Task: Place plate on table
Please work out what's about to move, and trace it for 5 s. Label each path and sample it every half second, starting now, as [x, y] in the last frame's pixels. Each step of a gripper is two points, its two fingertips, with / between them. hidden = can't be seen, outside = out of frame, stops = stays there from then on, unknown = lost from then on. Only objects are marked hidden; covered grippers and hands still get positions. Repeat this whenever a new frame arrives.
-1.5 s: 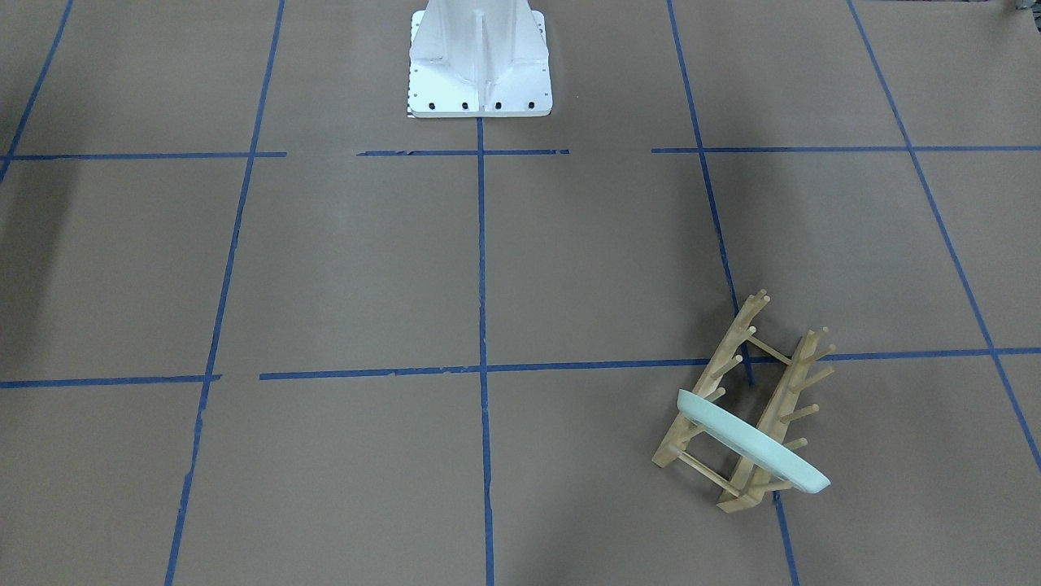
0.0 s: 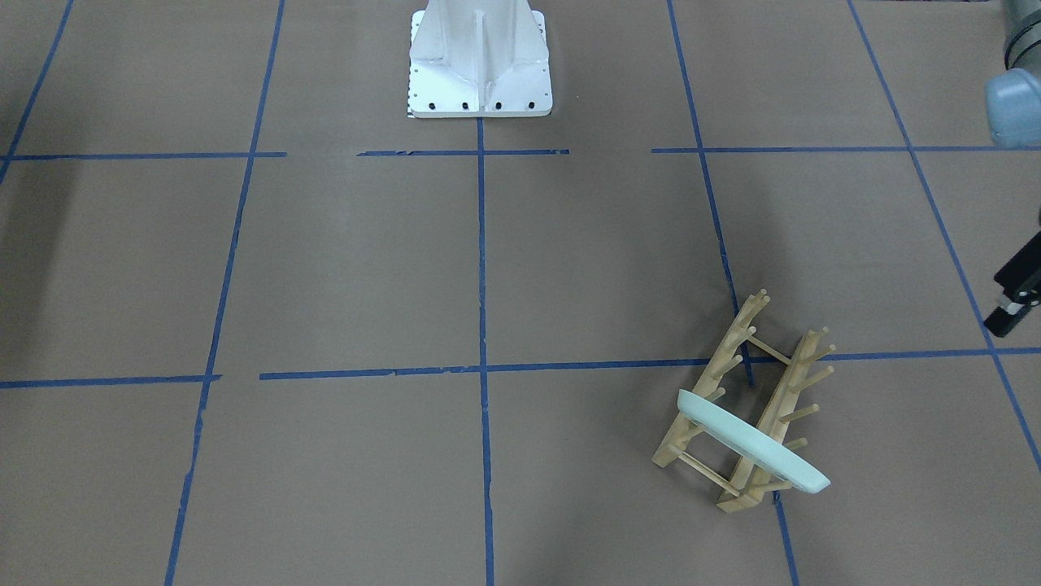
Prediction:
pale green plate: [751, 441] [751, 441] [751, 441] [752, 441] [754, 440] [756, 436] [789, 399] [823, 363] [823, 326] [747, 291] [672, 255]
robot's left gripper: outside/[1001, 330] [879, 364]/[840, 360] [797, 407]/[780, 424] [760, 418]/[745, 439] [750, 433]/[742, 443] [750, 436]/[750, 437] [794, 428]/[794, 429] [854, 384]/[855, 384] [796, 287]/[795, 287] [598, 220]/[597, 220] [576, 211]/[575, 211]

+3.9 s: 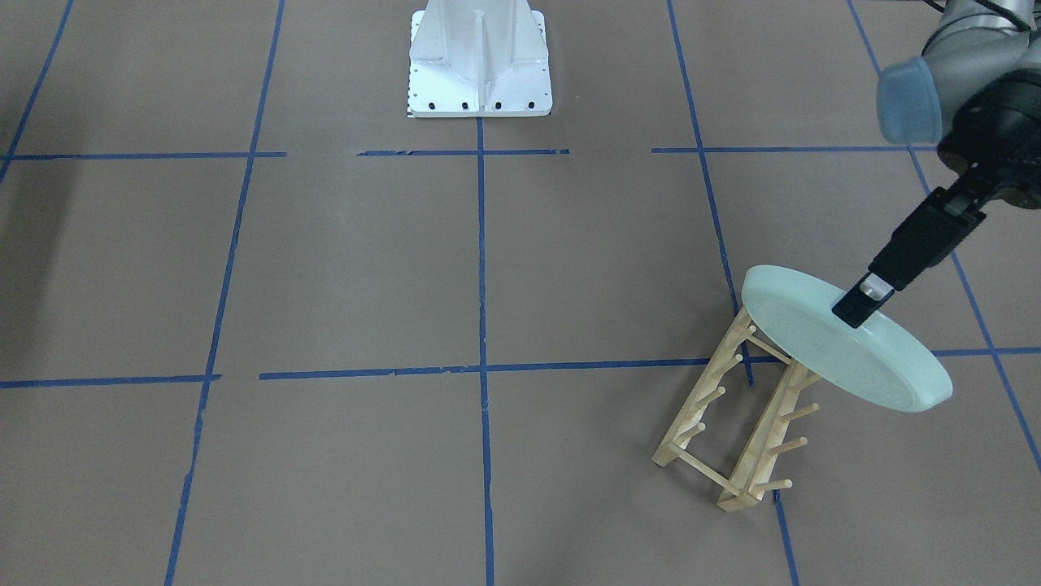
pale green plate: [846, 337] [770, 301] [694, 266] [638, 240] [638, 245] stops
robot's left gripper: [841, 319]/[841, 319] [644, 234]/[643, 234] [571, 205]/[569, 204] [585, 229]/[583, 229] [588, 232]/[585, 232] [617, 230]/[564, 222] [735, 260]/[660, 238] [975, 300]/[895, 263] outside/[1039, 263] outside outside

